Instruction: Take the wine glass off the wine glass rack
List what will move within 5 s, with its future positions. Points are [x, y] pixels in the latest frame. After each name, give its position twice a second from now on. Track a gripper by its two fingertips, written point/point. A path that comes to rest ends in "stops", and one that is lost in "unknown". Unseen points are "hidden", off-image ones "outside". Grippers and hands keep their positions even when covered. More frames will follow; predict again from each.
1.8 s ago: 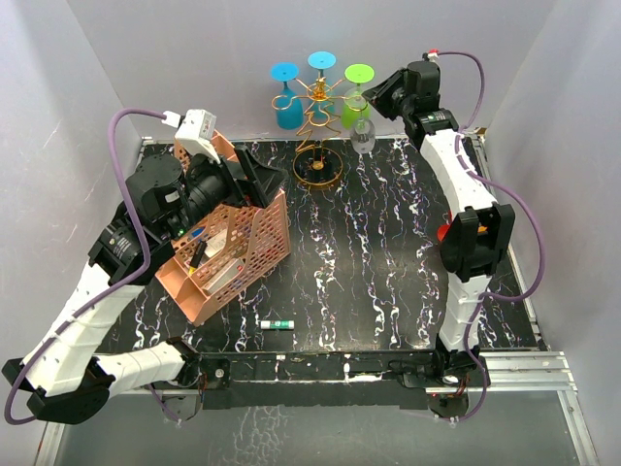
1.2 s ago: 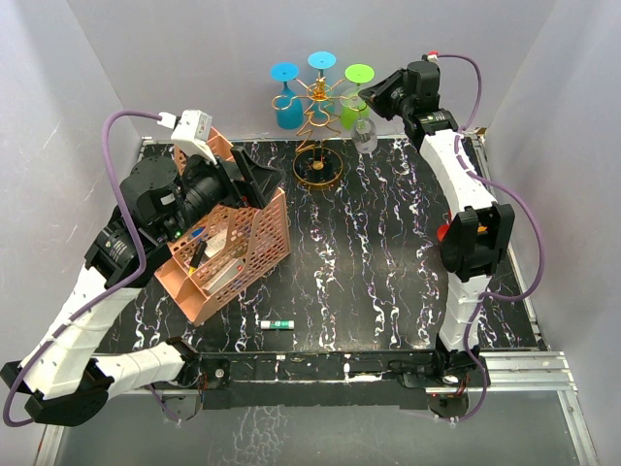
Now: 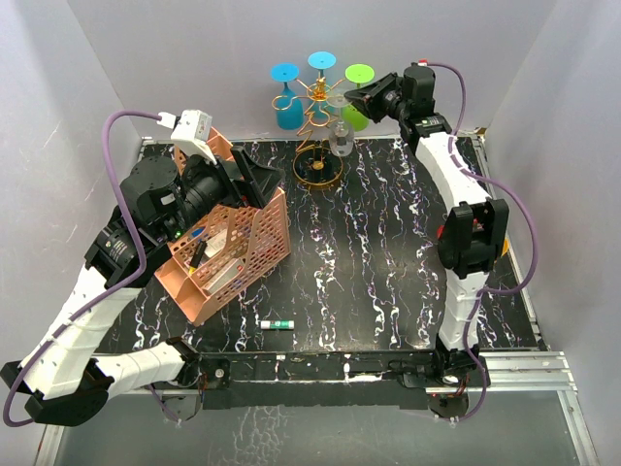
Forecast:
clear wine glass: [340, 126] [349, 141] [347, 146] [342, 144] [340, 144] [338, 147] [337, 151] [334, 153] [331, 154] [329, 156] [329, 163]
robot's left gripper: [248, 166]/[284, 171] [250, 168]/[286, 173] [274, 185]/[304, 187] [298, 185]/[317, 185] [277, 152]/[283, 142] [295, 160]/[289, 153] [300, 155]/[292, 152] [297, 156]/[291, 154] [301, 159]/[296, 157] stops
robot's right gripper: [348, 94]/[349, 96] [359, 110]/[360, 111] [367, 125]/[367, 126] [379, 118]/[378, 119] [394, 119]/[392, 120] [389, 118]/[386, 119] [389, 125]/[386, 126] [388, 128]/[386, 128] [386, 128]/[384, 128] [386, 129]/[378, 132] [392, 125]/[370, 142]

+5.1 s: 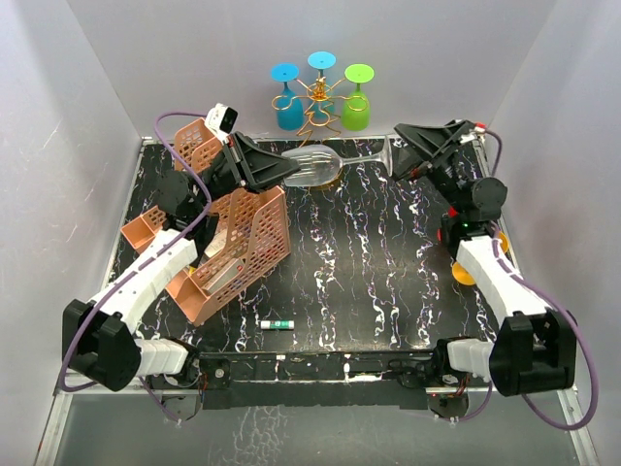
clear wine glass: [330, 163] [324, 178] [320, 231] [305, 263] [302, 266] stops
robot's left gripper: [301, 162]/[299, 162] [301, 175]/[302, 174] [323, 225]/[326, 225] [317, 257]/[321, 258] [310, 263]/[313, 264] [306, 262]/[313, 264] [290, 239]/[322, 247] [261, 219]/[297, 228] [242, 205]/[280, 215] [234, 195]/[274, 206] [235, 190]/[277, 202]
robot's right gripper: [398, 124]/[377, 142] [421, 123]/[432, 136] [410, 138]/[437, 144] [402, 144]/[436, 146] [400, 147]/[434, 148] [395, 152]/[427, 154] [390, 159]/[420, 162] [375, 165]/[402, 173] [366, 126]/[389, 142] [365, 75]/[382, 96] [368, 70]/[380, 86]

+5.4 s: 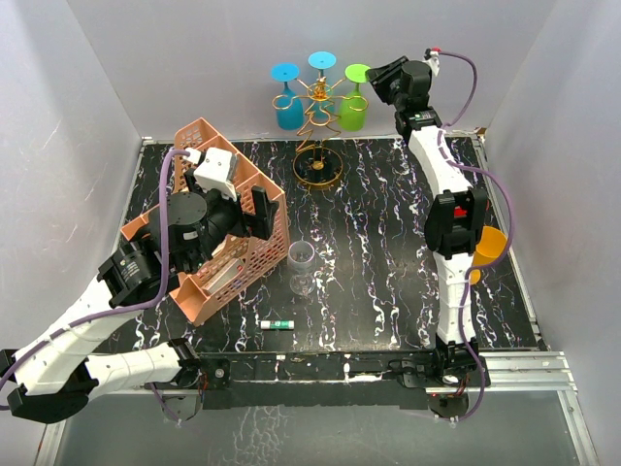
green wine glass: [354, 100] [359, 97] [354, 98] [350, 101] [353, 105] [368, 104] [392, 109] [386, 131] [360, 157] [343, 151] [327, 145]
robot's left gripper: [236, 190]/[278, 201] [235, 189]/[277, 200] [235, 189]/[277, 200] [234, 190]/[276, 201] [235, 192]/[276, 201] [242, 193]/[282, 202] [249, 197]/[288, 206] [279, 207]/[313, 219] [294, 166]/[311, 165] [297, 153]/[295, 136] [300, 154]/[290, 137]
robot's right gripper: [371, 73]/[374, 77] [371, 70]/[371, 71] [360, 70]/[360, 72] [354, 74]/[355, 75] [358, 76]/[358, 77] [378, 76]/[379, 77] [404, 82]/[405, 83] [410, 98]/[410, 99] [388, 123]/[387, 124] [371, 120]/[370, 121] [368, 112]/[367, 113]

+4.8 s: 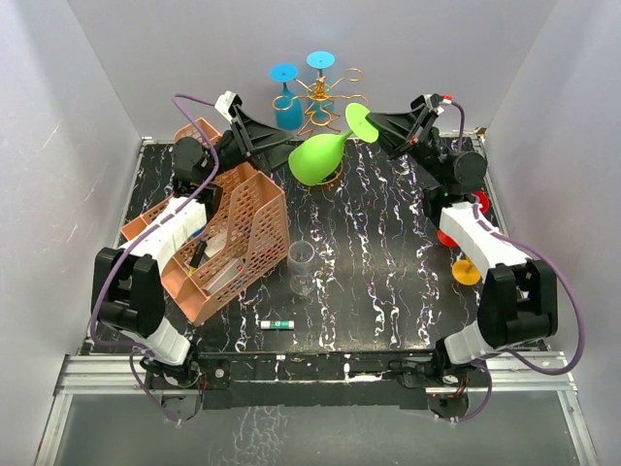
green wine glass: [329, 149] [323, 138] [315, 150] [316, 165] [314, 166] [307, 179] [335, 212] [344, 272] [321, 297] [316, 302] [315, 304]
robot's left gripper: [301, 150]/[293, 134] [299, 150]/[287, 136] [305, 159]/[296, 152] [300, 174]/[290, 167] [300, 168]/[299, 168] [295, 181]/[295, 181] [327, 213]/[328, 212] [349, 276]/[351, 276] [331, 306]/[333, 306] [325, 310]/[326, 311] [320, 309]/[329, 312]
robot's right gripper: [367, 114]/[366, 115] [363, 106]/[362, 107] [357, 129]/[356, 130] [367, 134]/[366, 135] [365, 139]/[363, 140] [373, 149]/[374, 156] [395, 155]/[424, 163] [424, 158]/[460, 174] [424, 164]/[463, 176] [417, 171]/[454, 181] [414, 174]/[451, 184]

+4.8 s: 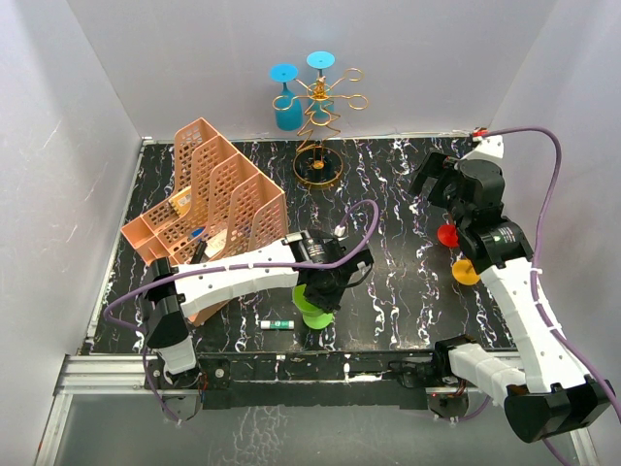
blue wine glass: [286, 99] [286, 99] [286, 99] [286, 99] [286, 99] [286, 99] [286, 99] [286, 99] [288, 101] [287, 104] [291, 114]
robot's left gripper: [325, 310]/[326, 311] [317, 302]/[333, 309] [312, 262]/[348, 274] [284, 199]/[319, 197] [268, 146]/[298, 134] [261, 100]/[289, 85] [257, 94]/[281, 77] [268, 96]/[289, 80] [286, 104]/[307, 93] [295, 109]/[313, 100] [314, 116]/[331, 108]
robot's right gripper: [415, 173]/[452, 183] [414, 174]/[451, 184] [411, 175]/[449, 183] [406, 179]/[443, 186] [396, 189]/[432, 196] [392, 194]/[427, 200] stops

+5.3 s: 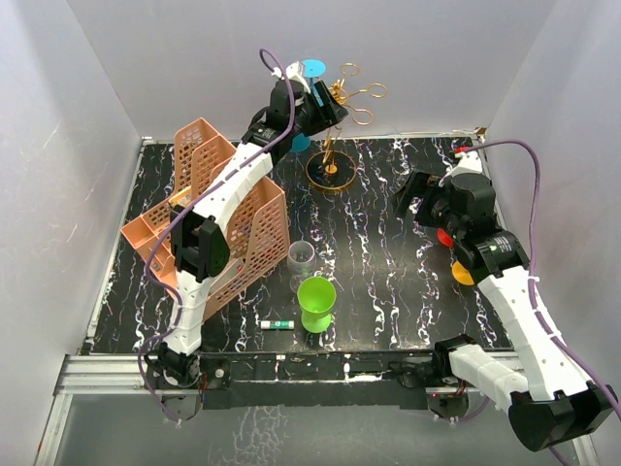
blue wine glass: [295, 120] [295, 121] [294, 122] [294, 122] [294, 122] [294, 122] [288, 116] [280, 108] [285, 106] [295, 107] [298, 107]
robot's left gripper: [328, 121]/[346, 113] [315, 125]/[343, 114] [274, 102]/[304, 90] [264, 97]/[291, 84] [272, 109]/[292, 98] [277, 103]/[288, 96] [282, 92]/[286, 90] [285, 85]/[286, 84] [292, 83]/[293, 82] [297, 83]/[298, 82] [300, 84]/[301, 82]

